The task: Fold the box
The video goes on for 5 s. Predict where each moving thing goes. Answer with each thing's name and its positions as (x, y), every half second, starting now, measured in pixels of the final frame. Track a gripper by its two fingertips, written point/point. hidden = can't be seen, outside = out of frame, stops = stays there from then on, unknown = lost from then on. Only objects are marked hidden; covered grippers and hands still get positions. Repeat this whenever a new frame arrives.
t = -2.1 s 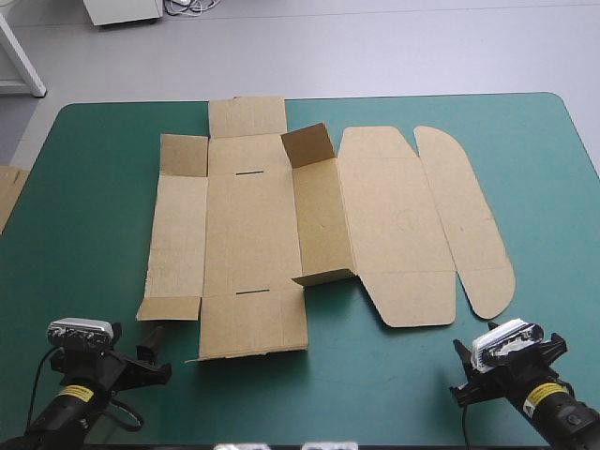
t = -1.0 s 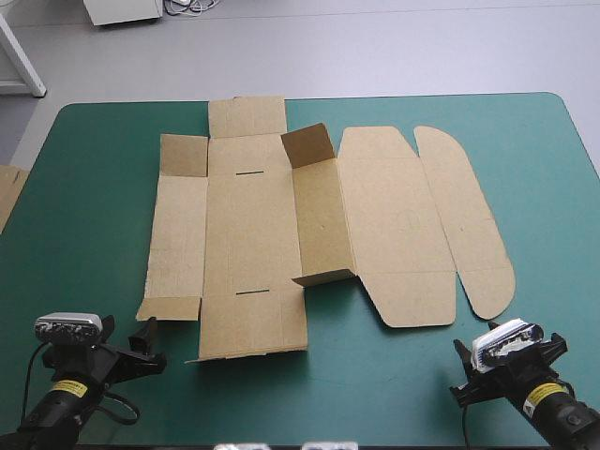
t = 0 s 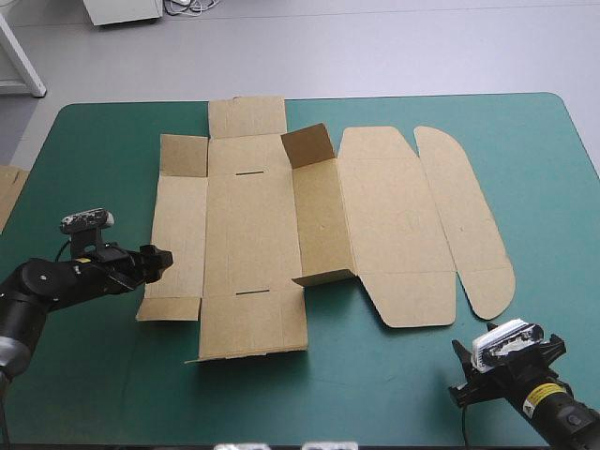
brown cardboard box: (317, 228) (317, 228) (318, 228) (322, 230) (326, 232) (345, 260) (354, 287) (365, 285) (371, 294) (366, 300) (361, 304)
left gripper: (171, 255)/(163, 272) (164, 261)/(158, 274) (178, 259)/(175, 266) (185, 250)/(183, 256) (189, 241)/(187, 247) (223, 219)/(220, 225) (251, 199)/(249, 204) (286, 172)/(287, 178) (306, 181)/(307, 187) (298, 195)/(299, 201) (294, 200)/(294, 206)
right gripper: (454, 340)/(489, 323) (453, 339)/(488, 322) (453, 338)/(487, 322) (457, 333)/(492, 316) (461, 326)/(499, 309) (477, 311)/(519, 295) (494, 301)/(538, 285) (500, 291)/(547, 276) (515, 268)/(558, 255) (504, 242)/(542, 231) (505, 209)/(534, 197)

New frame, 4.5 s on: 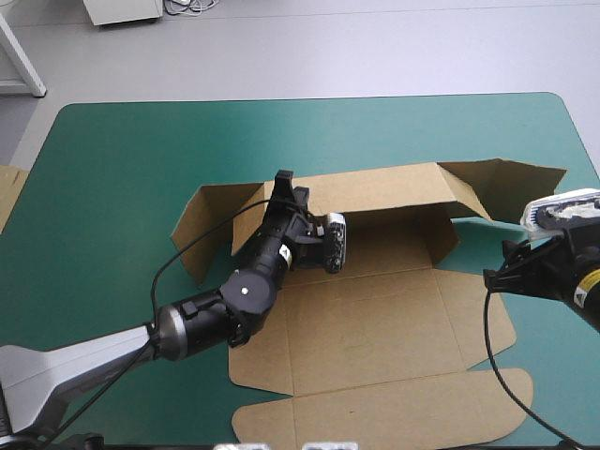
brown cardboard box: (366, 300) (361, 304) (357, 308) (354, 310) (353, 310) (353, 310) (350, 312) (347, 314) (344, 315) stops
left gripper: (298, 195)/(299, 201) (294, 200)/(294, 206) (289, 206)/(290, 211) (286, 209)/(287, 215) stops
right gripper: (504, 242)/(542, 231) (505, 209)/(534, 197) (507, 176)/(526, 164) (504, 163)/(517, 151) (495, 183)/(505, 175) (486, 204)/(493, 198) (482, 231)/(488, 228) (477, 255)/(482, 251) (463, 270)/(469, 266) (446, 289)/(450, 286) (436, 285)/(441, 283)

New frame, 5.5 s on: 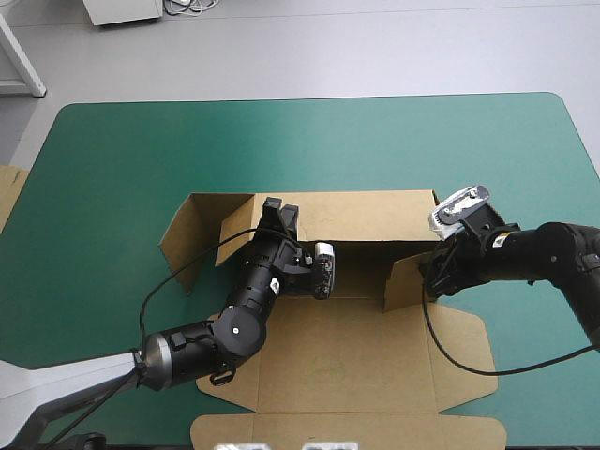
left gripper: (288, 215)/(289, 220) (287, 215)/(288, 220) (287, 215)/(288, 220) (287, 215)/(288, 220) (287, 215)/(288, 220) (287, 215)/(288, 223) (289, 214)/(286, 236) (290, 218)/(285, 251) (290, 231)/(284, 267) (271, 206)/(305, 246) (215, 179)/(237, 203)
right gripper: (421, 272)/(426, 269) (419, 274)/(424, 270) (418, 276)/(423, 272) (416, 277)/(424, 271) (416, 270)/(433, 261) (413, 264)/(430, 256) (414, 263)/(426, 257) (415, 261)/(423, 256) stops

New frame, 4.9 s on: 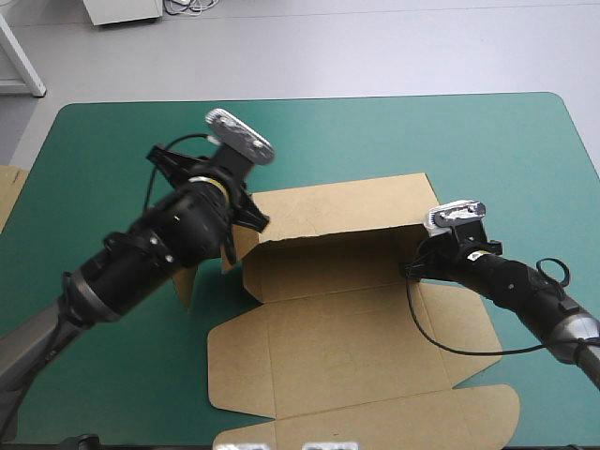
brown cardboard box: (345, 308) (341, 311) (341, 302) (341, 293) (341, 288) (342, 291) (343, 292) (338, 292) (342, 300) (339, 284) (339, 275)
left gripper: (228, 181)/(251, 207) (116, 160)/(130, 169) (117, 177)/(128, 184) (120, 196)/(129, 200) (123, 207)/(130, 209) (124, 205)/(130, 207) (124, 205)/(130, 208) (124, 204)/(130, 207) (124, 206)/(130, 209) (130, 213)/(136, 216) (139, 214)/(145, 217)
right gripper: (414, 257)/(422, 253) (413, 257)/(420, 253) (407, 235)/(414, 232) (401, 212)/(409, 210) (396, 202)/(403, 200) (391, 209)/(399, 207) (387, 210)/(394, 207) (391, 203)/(398, 201) (402, 220)/(410, 218) (390, 198)/(411, 196) (389, 171)/(415, 167)

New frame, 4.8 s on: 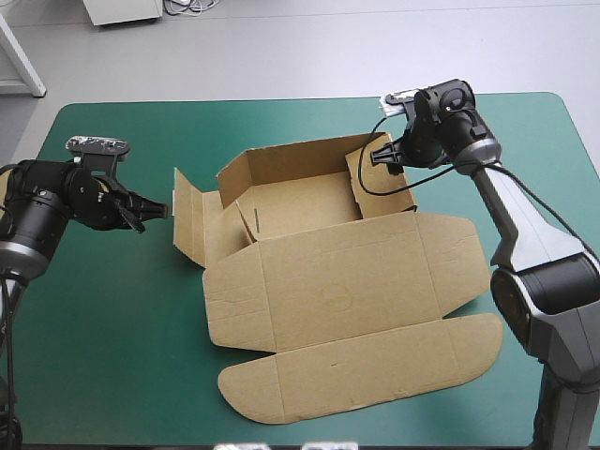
brown cardboard box: (339, 275) (339, 275) (339, 275) (336, 278) (335, 283) (345, 288) (357, 285) (366, 273) (366, 272) (366, 266) (362, 258)
left gripper: (139, 216)/(144, 218) (140, 213)/(145, 216) (140, 213)/(145, 216) (140, 213)/(145, 216) (140, 213)/(145, 216) (139, 213)/(144, 216) (141, 215)/(145, 219) (152, 219)/(153, 224) (180, 206)/(181, 211) (196, 198)/(197, 203) (200, 192)/(201, 197)
right gripper: (390, 172)/(414, 169) (386, 171)/(415, 166) (381, 181)/(407, 176) (378, 188)/(395, 183) (373, 181)/(383, 178) (390, 186)/(397, 183) (413, 186)/(420, 183) (429, 170)/(436, 168) (427, 169)/(434, 166) (423, 166)/(431, 164) (418, 162)/(426, 159)

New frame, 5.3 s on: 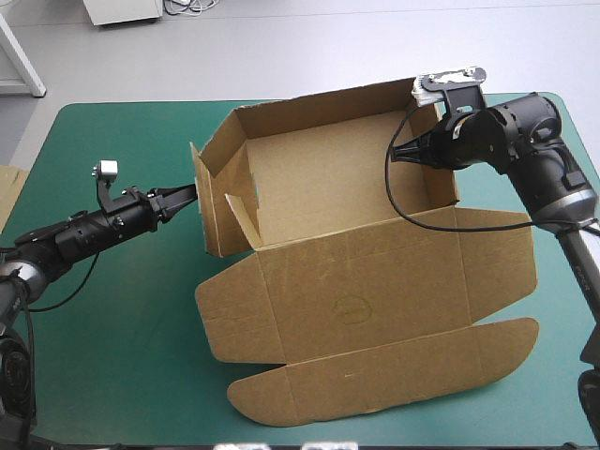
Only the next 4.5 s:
brown cardboard box: (356, 253) (353, 249) (350, 247) (341, 244) (325, 237) (318, 235) (322, 239) (325, 243) (325, 245) (327, 251)
left gripper: (200, 187)/(201, 192) (212, 163)/(213, 169) (195, 166)/(195, 172) (167, 185)/(167, 191) (137, 201)/(138, 206) (143, 209)/(144, 215) (172, 189)/(173, 194) (183, 169)/(184, 175) (185, 163)/(186, 169) (194, 145)/(196, 151)
right gripper: (414, 159)/(422, 157) (414, 157)/(422, 154) (414, 156)/(422, 153) (410, 149)/(417, 146) (402, 137)/(410, 134) (399, 132)/(406, 129) (394, 135)/(402, 132) (387, 140)/(395, 138) (383, 147)/(390, 144) (379, 152)/(387, 149)

